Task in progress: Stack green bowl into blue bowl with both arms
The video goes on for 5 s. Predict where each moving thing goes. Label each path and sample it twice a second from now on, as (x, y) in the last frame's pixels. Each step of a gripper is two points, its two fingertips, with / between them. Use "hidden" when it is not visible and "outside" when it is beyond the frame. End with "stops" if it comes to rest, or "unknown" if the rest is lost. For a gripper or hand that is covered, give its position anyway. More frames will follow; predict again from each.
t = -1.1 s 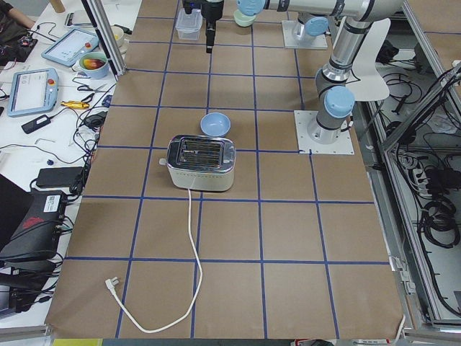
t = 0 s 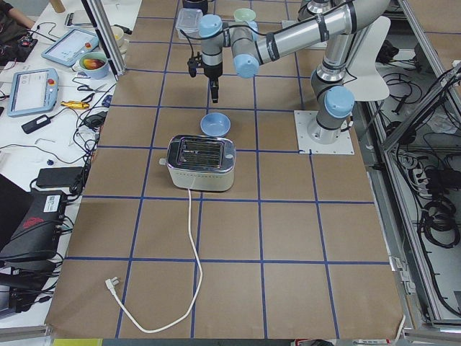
blue bowl: (215, 125) (215, 125) (215, 123) (216, 103) (217, 83) (217, 69) stops
green bowl: (244, 17) (244, 17) (244, 17) (244, 17) (244, 17) (244, 17) hidden (244, 17) (236, 19) (224, 25) (215, 35)
left gripper: (215, 102)/(215, 96) (215, 110)/(215, 106) (215, 116)/(215, 113) (216, 95)/(216, 93) (216, 75)/(216, 72) (211, 59)/(212, 57) (197, 57)/(201, 53) (200, 57)/(200, 52) (210, 51)/(210, 46) stops
right gripper: outside outside outside outside outside outside outside (244, 11)/(244, 8) (236, 13)/(236, 11) (225, 19)/(225, 17) (217, 29)/(217, 27)

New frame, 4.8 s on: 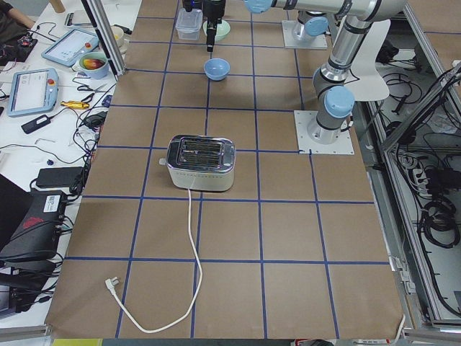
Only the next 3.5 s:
green bowl: (216, 30) (213, 46) (213, 58) (215, 62) (216, 64) stops
right gripper: (218, 23)/(218, 21) (215, 40)/(215, 37) (215, 52)/(215, 49) (217, 55)/(217, 53) (216, 43)/(216, 40) (215, 35)/(215, 30) (214, 32)/(214, 28) (214, 30)/(214, 26)

